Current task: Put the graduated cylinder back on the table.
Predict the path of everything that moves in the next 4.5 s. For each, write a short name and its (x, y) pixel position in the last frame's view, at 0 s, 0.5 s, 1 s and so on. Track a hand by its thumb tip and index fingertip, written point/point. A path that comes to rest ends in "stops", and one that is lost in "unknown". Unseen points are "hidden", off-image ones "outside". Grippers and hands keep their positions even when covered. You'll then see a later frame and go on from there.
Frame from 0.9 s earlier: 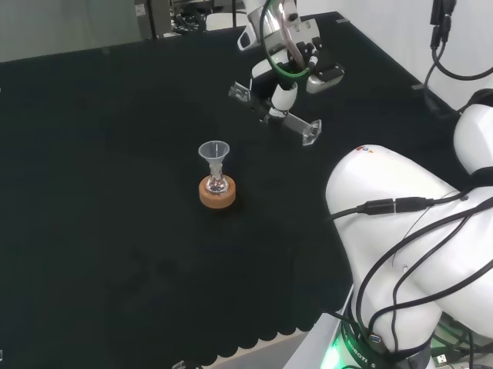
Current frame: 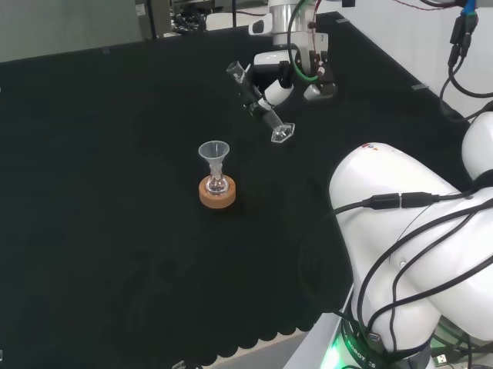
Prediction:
clear graduated cylinder: (260, 103) (255, 98) (253, 96) (244, 101) (241, 100) (243, 103) (245, 105) (246, 107) (248, 105) (250, 104)
robot hand: (253, 109)/(242, 90) (248, 104)/(240, 85) (244, 101)/(238, 84) (237, 107)/(230, 88) (234, 106)/(228, 89) (235, 108)/(230, 91) (238, 111)/(231, 94) (240, 113)/(231, 97) (246, 107)/(237, 88) (253, 101)/(243, 79)

